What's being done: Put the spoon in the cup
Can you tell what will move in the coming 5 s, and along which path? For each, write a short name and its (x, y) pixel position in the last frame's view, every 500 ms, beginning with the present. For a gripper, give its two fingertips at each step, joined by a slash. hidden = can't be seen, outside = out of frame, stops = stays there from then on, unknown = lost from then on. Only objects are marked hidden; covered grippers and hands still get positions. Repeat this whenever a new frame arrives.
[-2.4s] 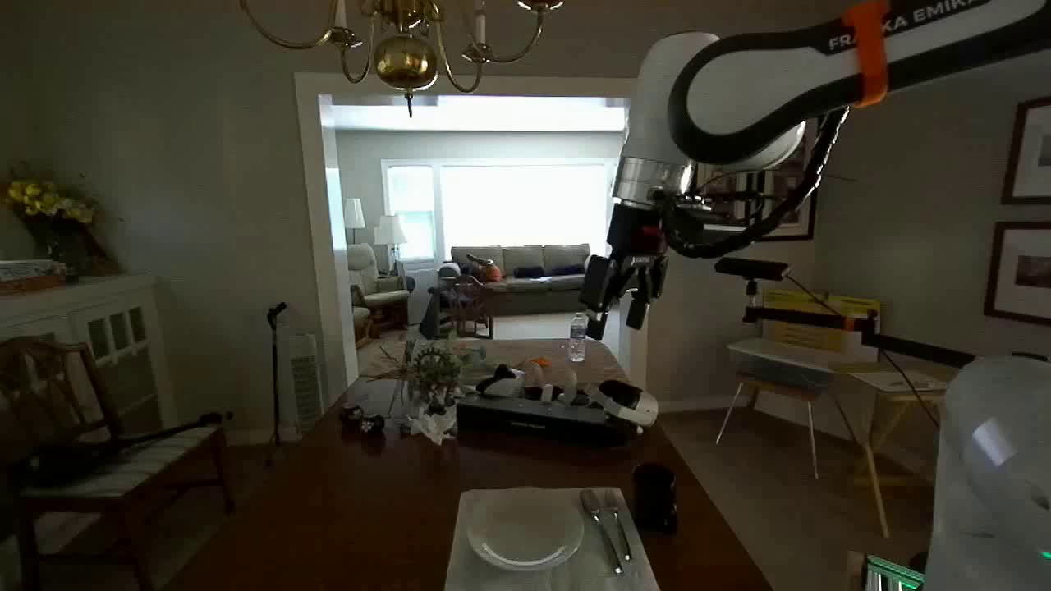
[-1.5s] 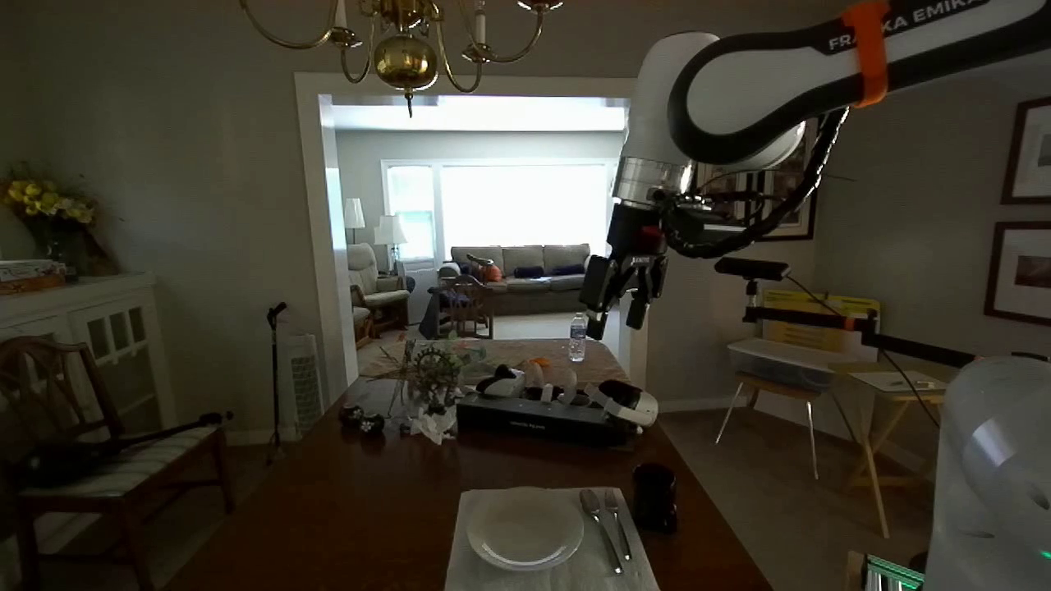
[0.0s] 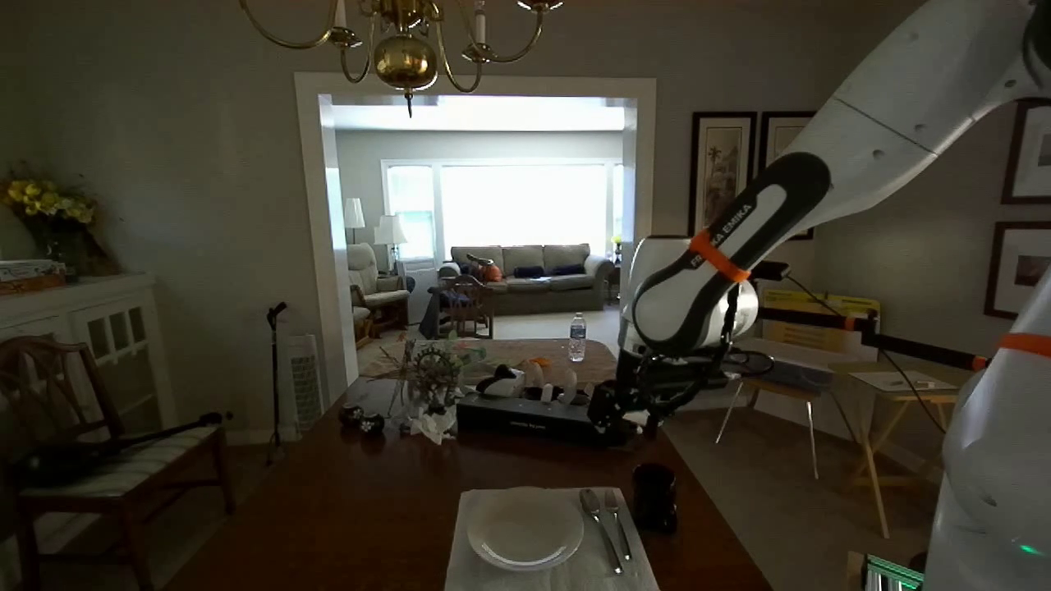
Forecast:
gripper: (647, 438)/(604, 445) (651, 478)/(605, 484) (651, 484)/(606, 490) (642, 497)/(597, 497) (626, 519)/(595, 519) (624, 531)/(599, 531) (615, 532)/(591, 533) stops

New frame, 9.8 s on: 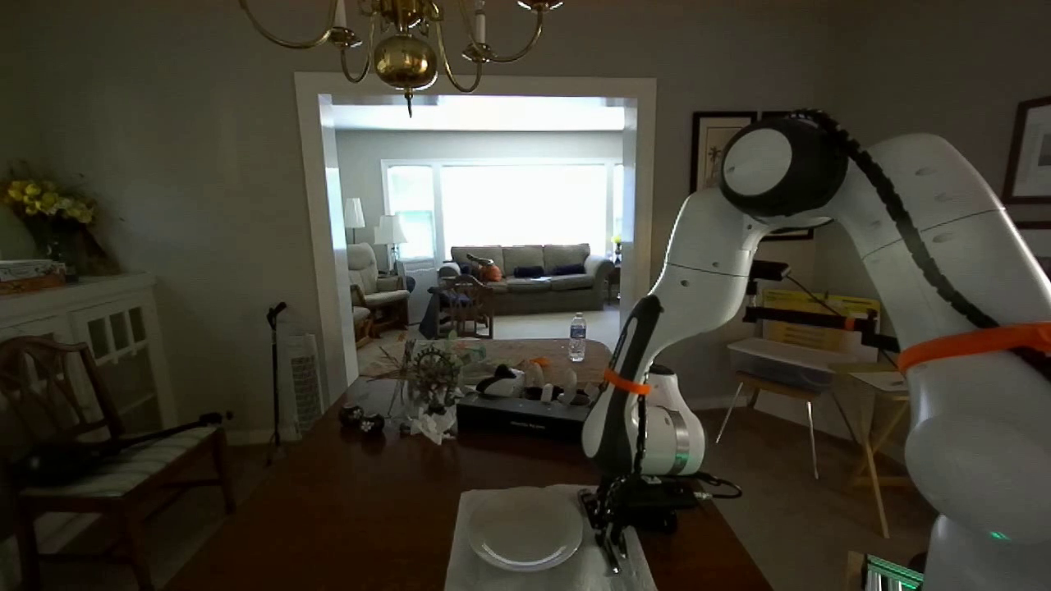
metal spoon: (599, 529) (601, 527) (610, 511) (620, 494) (634, 478) (657, 453) (680, 428) (688, 433) (682, 450) (674, 458) (667, 458)
gripper: (612, 541)/(599, 542) (613, 543)/(601, 544) (614, 541)/(606, 542) (626, 509)/(618, 510) (643, 490)/(635, 490) (664, 448)/(655, 449) (693, 425)/(683, 425) (703, 435)/(693, 434) (693, 452)/(682, 451) (686, 462)/(676, 460) (674, 457)/(665, 455)

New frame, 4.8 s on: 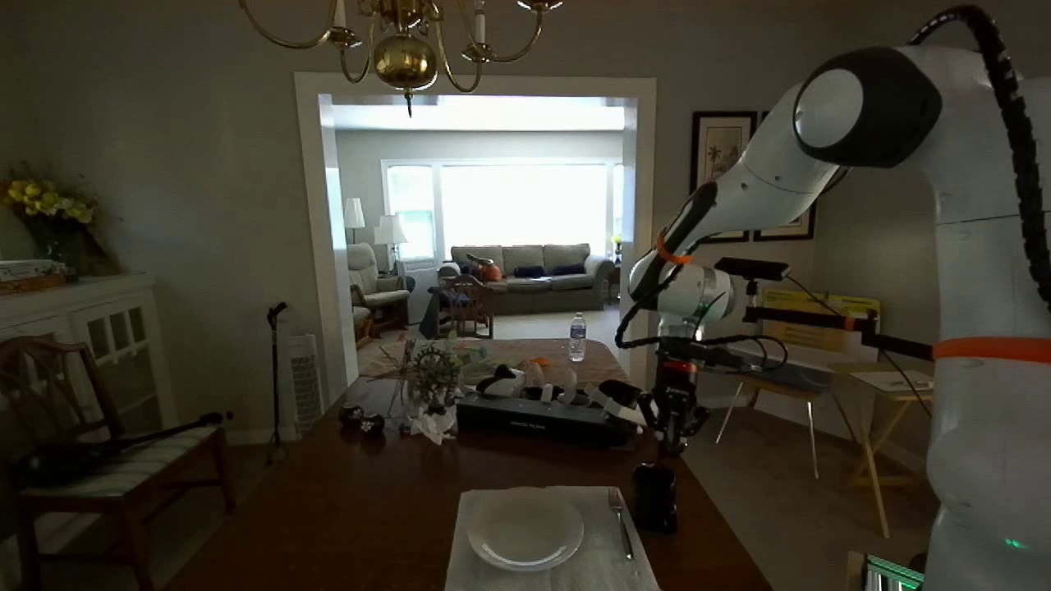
metal spoon: (667, 458) (667, 458) (667, 461) (667, 465) (666, 467) (665, 468) (667, 473) (665, 473) (663, 474) (663, 477) (665, 484)
gripper: (676, 459)/(666, 457) (675, 457)/(665, 455) (675, 460)/(666, 458) (677, 464)/(667, 462) (675, 467)/(665, 465) (675, 472)/(665, 470) (677, 480)/(667, 478) (675, 480)/(665, 478) (674, 483)/(664, 481) (673, 484)/(663, 482) (684, 481)/(650, 473)

